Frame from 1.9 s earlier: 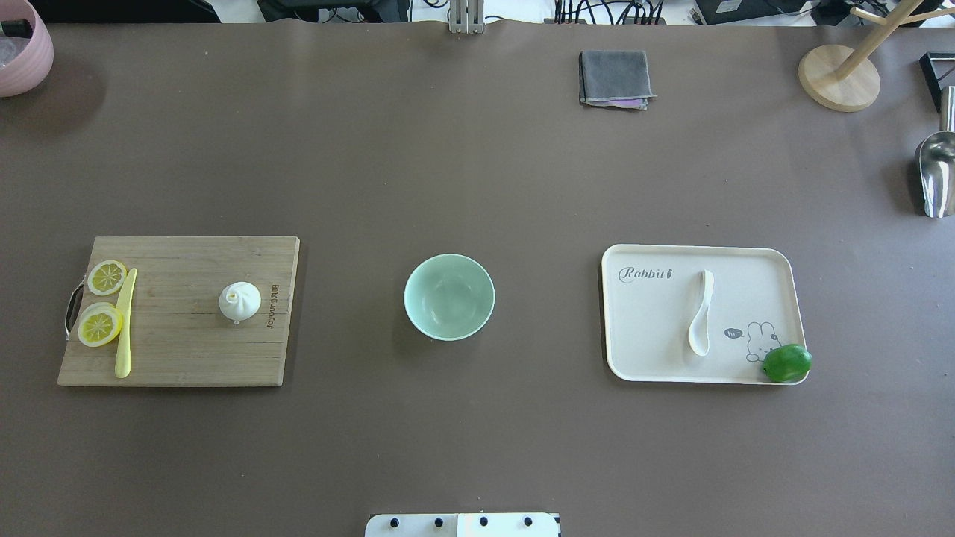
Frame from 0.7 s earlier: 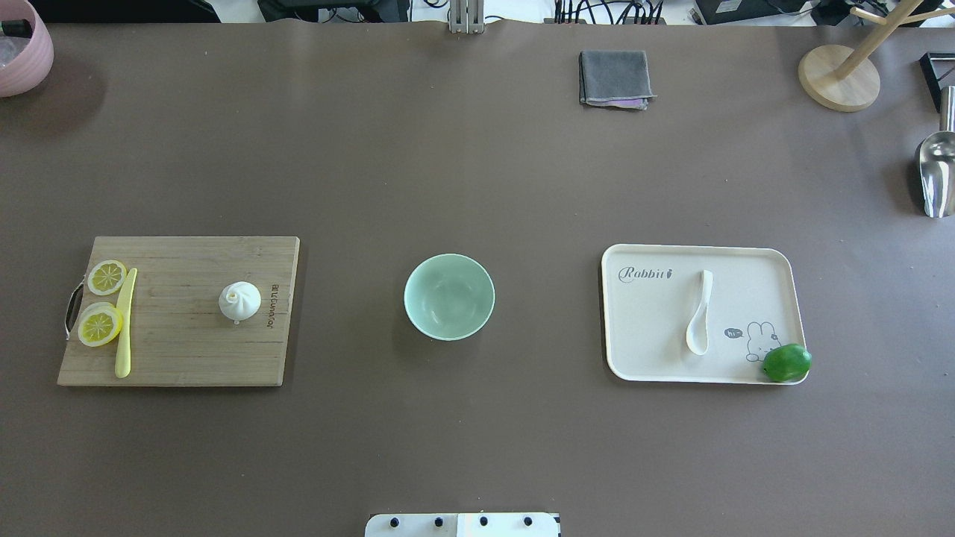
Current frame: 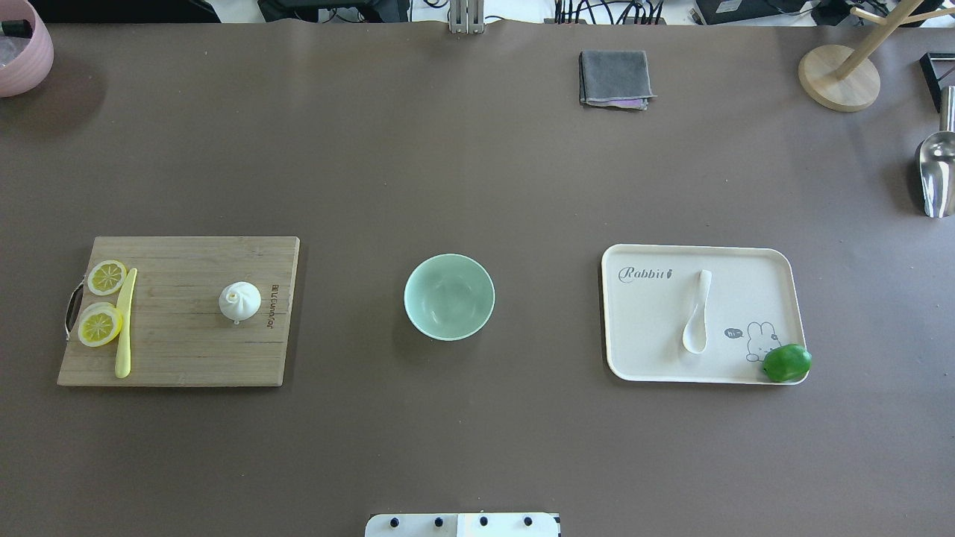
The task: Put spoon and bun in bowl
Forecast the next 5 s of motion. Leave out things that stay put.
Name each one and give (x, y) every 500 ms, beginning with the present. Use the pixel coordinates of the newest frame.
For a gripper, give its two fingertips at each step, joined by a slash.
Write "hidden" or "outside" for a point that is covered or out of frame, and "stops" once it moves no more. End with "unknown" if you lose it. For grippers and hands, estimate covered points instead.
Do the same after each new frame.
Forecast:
white ceramic spoon: (697, 315) (700, 315) (698, 315) (700, 315) (700, 315) (699, 315) (696, 315) (674, 310) (596, 304) (507, 308) (467, 303)
robot's left gripper: outside outside outside outside outside outside outside outside outside/(22, 206) (97, 218)/(159, 210) (153, 236)/(215, 226)
robot's right gripper: outside outside (799, 204)/(853, 210) (678, 242)/(730, 257) (674, 257)/(721, 274) (677, 271)/(716, 285) (685, 289)/(708, 297) (683, 294)/(693, 298) (605, 280)/(614, 285) (512, 289)/(520, 297) (489, 277)/(497, 286)

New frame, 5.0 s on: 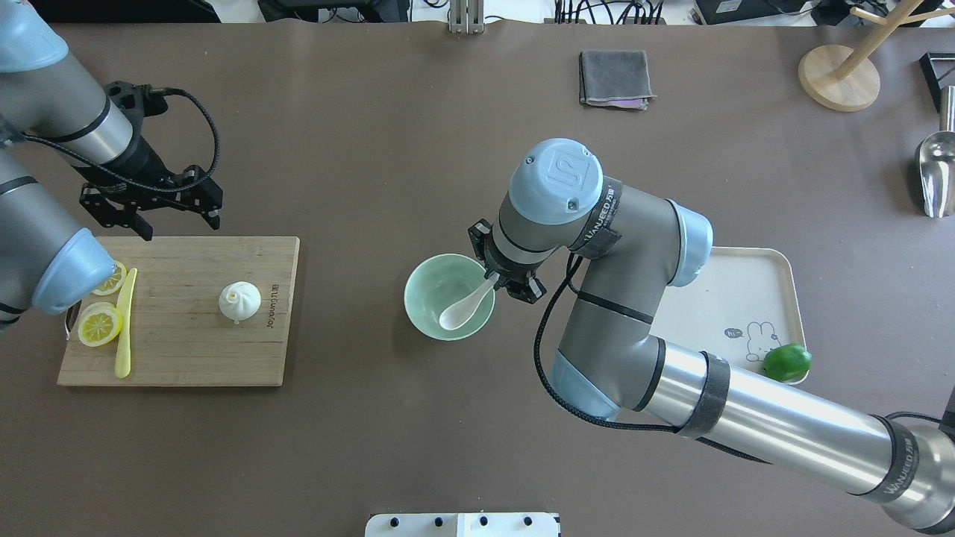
white steamed bun: (239, 301) (239, 301) (239, 301) (239, 301) (236, 301) (291, 304) (355, 308) (419, 311) (452, 316) (457, 312) (458, 312)
robot's left gripper: (151, 235)/(214, 225) (180, 267)/(243, 258) (188, 300)/(250, 295) (189, 316)/(246, 313) (204, 317)/(243, 315) (238, 310)/(246, 309) (314, 303)/(321, 301) (412, 324)/(417, 322) (445, 336)/(460, 329) (372, 339)/(430, 320) (265, 294)/(323, 290)
robot's right gripper: (490, 278)/(497, 286) (492, 268)/(500, 278) (506, 216)/(543, 257) (531, 212)/(573, 252) (532, 212)/(574, 253) (536, 209)/(578, 250) (590, 200)/(636, 239) (668, 175)/(718, 212) (686, 175)/(736, 211) (698, 169)/(749, 203) (766, 173)/(822, 198)

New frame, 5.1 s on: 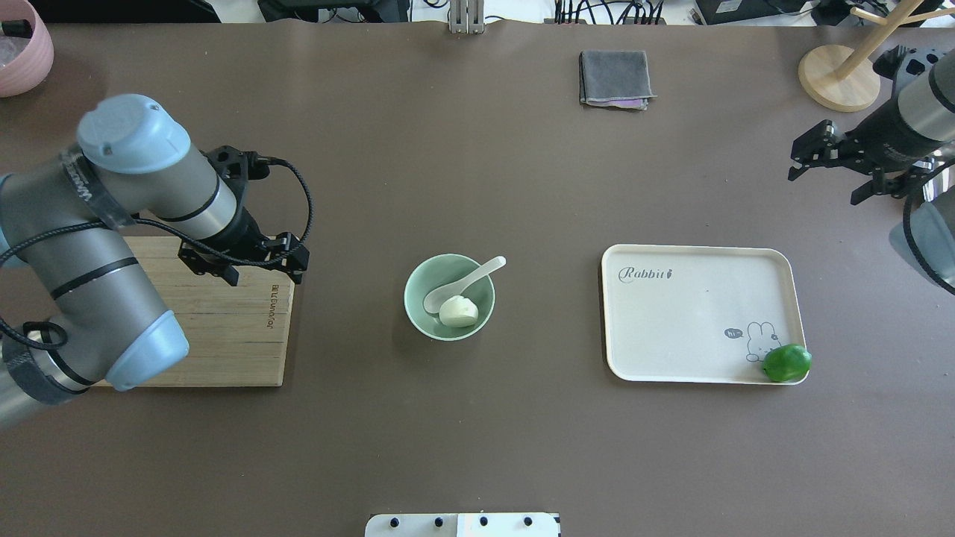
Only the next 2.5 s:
robot's left gripper: (237, 280)/(295, 279) (95, 242)/(154, 255) outside/(47, 241) outside outside outside
robot's right gripper: (792, 178)/(849, 199) (898, 187)/outside (951, 177)/outside outside outside outside

